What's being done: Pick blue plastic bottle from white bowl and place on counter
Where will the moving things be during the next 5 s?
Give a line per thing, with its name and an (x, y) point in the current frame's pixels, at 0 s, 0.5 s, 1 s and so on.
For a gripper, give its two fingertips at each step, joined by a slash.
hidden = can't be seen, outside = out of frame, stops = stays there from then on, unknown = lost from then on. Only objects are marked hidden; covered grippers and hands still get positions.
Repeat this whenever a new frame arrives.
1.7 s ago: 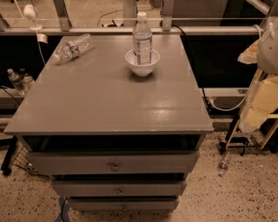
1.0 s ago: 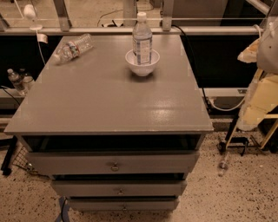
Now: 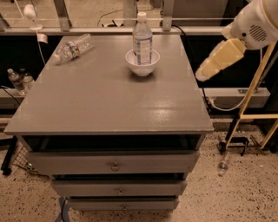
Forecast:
clear plastic bottle with blue-white label: (142, 42) (142, 42) (142, 42) (142, 42) (142, 42) (142, 42) (142, 42) (142, 42) (142, 42) (144, 38) (145, 33)
robot gripper with yellow fingers: (199, 78)/(223, 32) (190, 63)/(213, 23) (179, 57)/(200, 21) (166, 54)/(187, 22) (154, 51)/(174, 23) (144, 48)/(160, 23) (137, 46)/(150, 23) (130, 46)/(143, 25) (125, 47)/(137, 28) (128, 38)/(138, 23) (131, 30)/(138, 19)

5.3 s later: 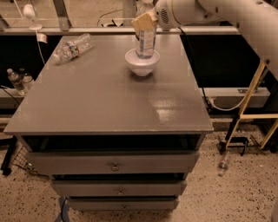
clear plastic bottle with blue-white label: (146, 30) (143, 20) (134, 28) (125, 43) (119, 53) (115, 62) (113, 70) (113, 72) (113, 74) (112, 75) (111, 76)
robot gripper with yellow fingers: (132, 24)/(139, 16) (129, 13)/(136, 4) (121, 23)/(127, 13) (112, 41)/(118, 29) (106, 53)/(112, 39) (101, 63)/(108, 49) (99, 70)/(106, 56) (99, 73)/(106, 59) (99, 75)/(106, 61) (98, 79)/(105, 59) (93, 91)/(103, 53)

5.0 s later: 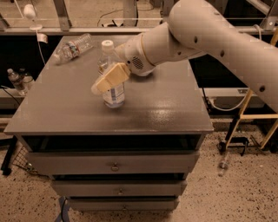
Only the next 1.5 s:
robot gripper with yellow fingers: (93, 91)/(103, 53) (104, 90)/(115, 51) (137, 86)/(150, 45) (160, 84)/(174, 40)

